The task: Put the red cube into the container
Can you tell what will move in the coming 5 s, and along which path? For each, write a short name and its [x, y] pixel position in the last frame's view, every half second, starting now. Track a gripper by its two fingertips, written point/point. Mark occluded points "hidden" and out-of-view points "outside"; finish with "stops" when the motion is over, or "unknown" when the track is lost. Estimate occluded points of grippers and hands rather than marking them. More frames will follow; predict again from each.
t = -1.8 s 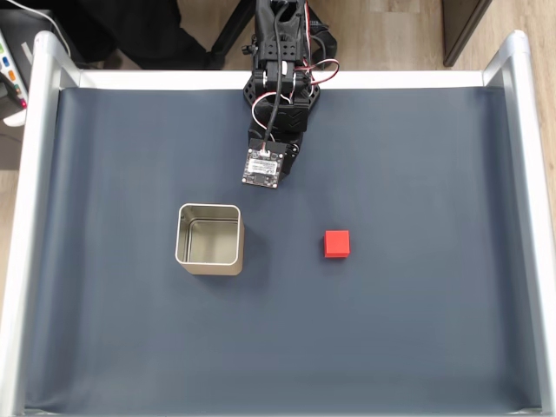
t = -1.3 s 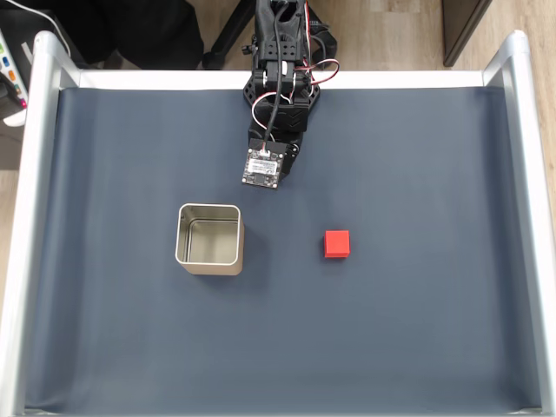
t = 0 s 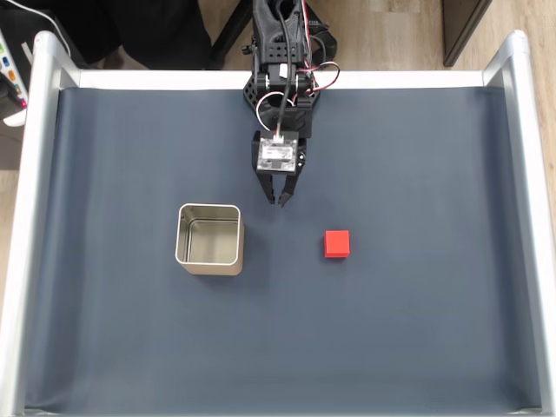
red cube: [337, 244] [337, 244] [337, 244] hidden hidden hidden hidden hidden [248, 228] [220, 227] [201, 227]
gripper: [276, 207]/[276, 207] [288, 204]/[288, 204] [315, 213]/[337, 213] [322, 230]/[353, 231] [323, 239]/[354, 239] [323, 241]/[344, 240] [323, 239]/[338, 238] [309, 230]/[326, 229] [252, 227]/[269, 229] [197, 223]/[214, 229] [197, 226]/[212, 233]

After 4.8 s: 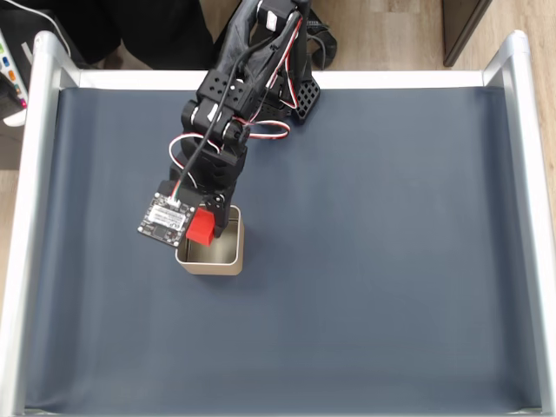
red cube: [200, 226] [202, 230] [207, 235] [222, 244] stops
gripper: [195, 224]/[211, 230] [199, 229]/[214, 236] [201, 232]/[217, 240] [202, 233]/[225, 244] [202, 233]/[220, 241] [231, 242]/[231, 242] [284, 233]/[284, 233] [282, 217]/[282, 217] [277, 193]/[277, 193] [277, 178]/[277, 178] [278, 176]/[278, 176]

